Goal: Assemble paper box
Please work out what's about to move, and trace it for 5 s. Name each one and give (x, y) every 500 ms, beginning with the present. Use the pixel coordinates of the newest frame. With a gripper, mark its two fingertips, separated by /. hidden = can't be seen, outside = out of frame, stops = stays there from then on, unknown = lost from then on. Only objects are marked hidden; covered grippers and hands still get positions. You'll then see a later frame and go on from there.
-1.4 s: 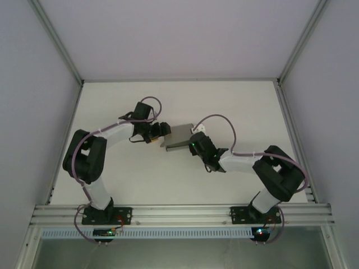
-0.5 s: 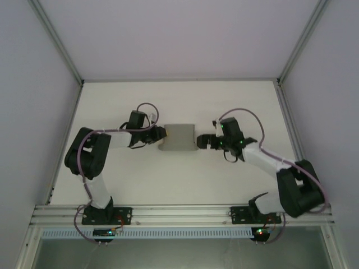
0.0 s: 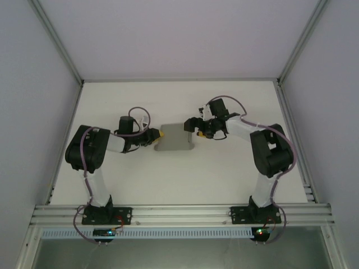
gray paper box: (175, 137) (185, 131) (194, 125) (202, 121) (201, 124) (200, 125) (199, 125) (199, 125) (190, 130) (184, 138) (185, 141)
robot's left gripper: (161, 135)/(163, 133) (160, 134)/(162, 132) (159, 109)/(174, 115) (178, 118)/(189, 138) (181, 116)/(188, 133) (184, 121)/(187, 130) (179, 114)/(187, 132) (182, 121)/(186, 130) (176, 124)/(179, 132) (173, 140)/(175, 147) (174, 140)/(177, 147)
robot's right gripper: (183, 128)/(196, 132) (179, 127)/(183, 129) (190, 117)/(194, 121) (210, 114)/(212, 121) (208, 118)/(211, 126) (207, 116)/(210, 124) (205, 118)/(208, 126) (204, 117)/(207, 125) (216, 108)/(229, 119) (207, 120)/(223, 112) (198, 127)/(205, 120)

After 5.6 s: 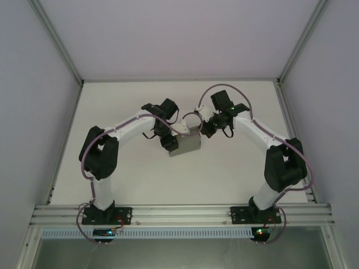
robot's left gripper: (174, 141)/(176, 147) (176, 140)/(178, 146) (175, 137)/(179, 146) (168, 125)/(179, 141) (157, 134)/(167, 140) (165, 134)/(165, 134) (168, 132)/(168, 132) (167, 133)/(167, 133) (165, 134)/(166, 134) (165, 137)/(167, 137) (163, 139)/(166, 139)
robot's right gripper: (199, 128)/(199, 128) (200, 129)/(200, 129) (200, 131)/(200, 131) (199, 131)/(199, 131) (196, 131)/(196, 131) (196, 132)/(196, 132) (198, 135)/(198, 135) (197, 135)/(197, 135) (197, 136)/(197, 136) (197, 135)/(197, 135) (193, 138)/(203, 137)

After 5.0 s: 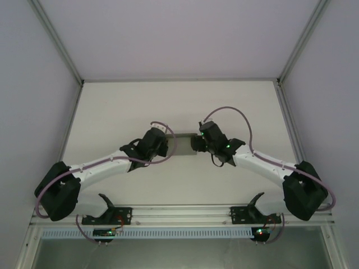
robot's left gripper: (163, 139)/(166, 139) (164, 138)/(166, 139) (161, 138)/(170, 141) (159, 137)/(171, 142) (153, 137)/(169, 143) (153, 138)/(168, 146) (157, 137)/(171, 146) (171, 134)/(178, 141) (172, 135)/(176, 139) (174, 133)/(179, 139) (177, 137)/(182, 144)
robot's right gripper: (193, 138)/(203, 137) (194, 126)/(205, 126) (195, 130)/(204, 131) (194, 134)/(203, 134) (192, 133)/(202, 128) (190, 144)/(198, 136) (188, 140)/(194, 133) (186, 134)/(190, 130) (189, 129)/(189, 129) (192, 129)/(192, 129) (193, 132)/(193, 132)

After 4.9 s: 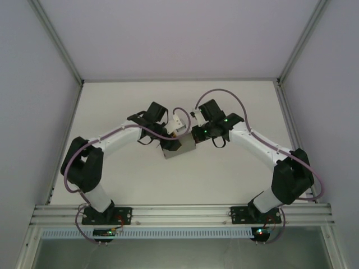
robot's left gripper: (177, 136)/(181, 144) (179, 140)/(182, 145) (180, 139)/(183, 145) (178, 136)/(185, 149) (156, 130)/(170, 141) (155, 139)/(162, 142) (159, 139)/(159, 139) stops
robot's right gripper: (193, 133)/(193, 133) (194, 141)/(199, 139) (193, 134)/(197, 132) (193, 133)/(193, 133) (196, 134)/(196, 134) (194, 136)/(195, 136) (192, 137)/(192, 137) stops

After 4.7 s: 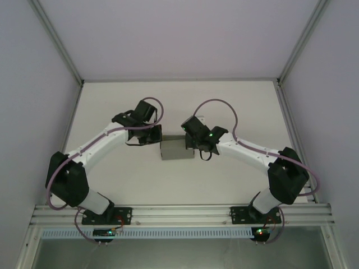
robot's left gripper: (161, 138)/(161, 138) (162, 139)/(162, 139) (162, 146)/(162, 146) (164, 145)/(164, 145) (164, 145)/(166, 145) (153, 145)/(166, 142) (160, 147)/(166, 144) (161, 144)/(166, 142) (154, 134)/(169, 129) (116, 135)/(134, 126) (112, 145)/(130, 135)
robot's right gripper: (192, 138)/(192, 138) (192, 138)/(192, 138) (192, 142)/(196, 141) (185, 139)/(200, 135) (193, 137)/(200, 137) (192, 137)/(198, 138) (190, 140)/(196, 138) (189, 139)/(194, 136) (182, 129)/(197, 121) (167, 145)/(178, 129) (176, 147)/(180, 137)

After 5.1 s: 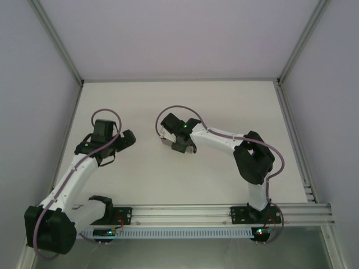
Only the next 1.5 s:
gray paper box: (177, 142) (178, 148) (178, 151) (178, 151)
robot's left gripper: (112, 145)/(130, 136) (111, 145)/(128, 135) (98, 132)/(118, 124) (94, 135)/(113, 131)
robot's right gripper: (178, 145)/(182, 134) (187, 159)/(187, 139) (218, 134)/(236, 123) (230, 129)/(249, 125)

